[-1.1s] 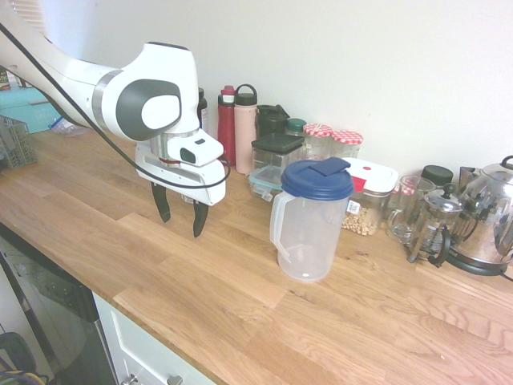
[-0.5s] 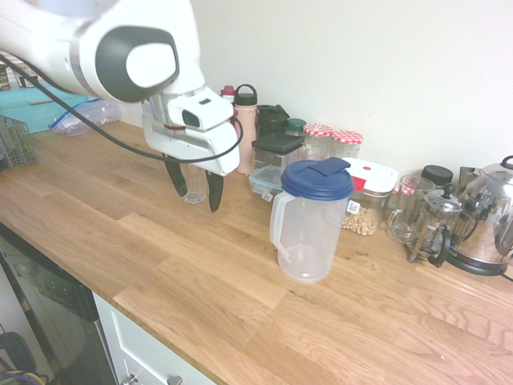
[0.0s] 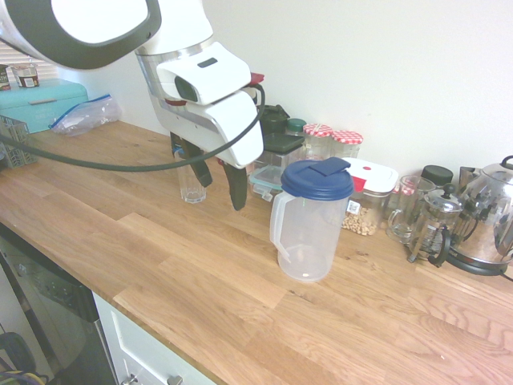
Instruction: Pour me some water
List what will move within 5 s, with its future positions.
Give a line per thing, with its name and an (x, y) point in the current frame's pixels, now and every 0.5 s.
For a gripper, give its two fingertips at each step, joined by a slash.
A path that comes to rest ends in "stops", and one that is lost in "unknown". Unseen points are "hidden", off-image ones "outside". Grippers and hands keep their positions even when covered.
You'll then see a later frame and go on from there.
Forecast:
clear plastic pitcher with blue lid: (311, 218) (311, 218) (312, 217) (312, 214) (313, 213) (310, 209) (292, 175) (241, 135) (209, 141) (224, 153) (226, 152)
gripper: (238, 200)/(208, 181) (286, 222)/(253, 201) (312, 215)/(278, 197) (307, 214)/(279, 200) (299, 212)/(284, 204) (289, 210)/(286, 208) (270, 170)/(266, 169) (225, 126)/(222, 125) (209, 122)/(206, 123) (226, 127)/(223, 128) (223, 122)/(221, 124)

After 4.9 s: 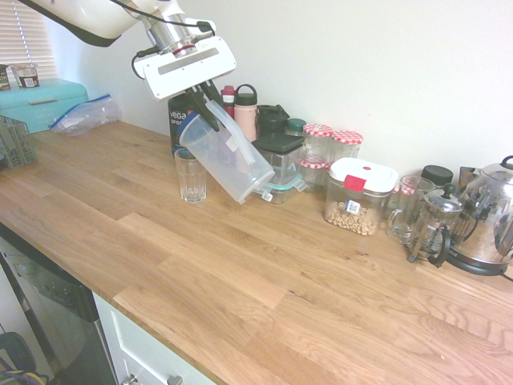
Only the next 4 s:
clear plastic pitcher with blue lid: (225, 152) (230, 154) (237, 139) (267, 159) (283, 184) (290, 199) (296, 205) (299, 210) (300, 213)
gripper: (222, 122)/(220, 123) (225, 125)/(223, 126) (233, 111)/(231, 112) (266, 128)/(263, 129) (268, 173)/(264, 173) (284, 192)/(282, 191) (280, 202)/(278, 200) (273, 210)/(270, 208) (274, 212)/(266, 207)

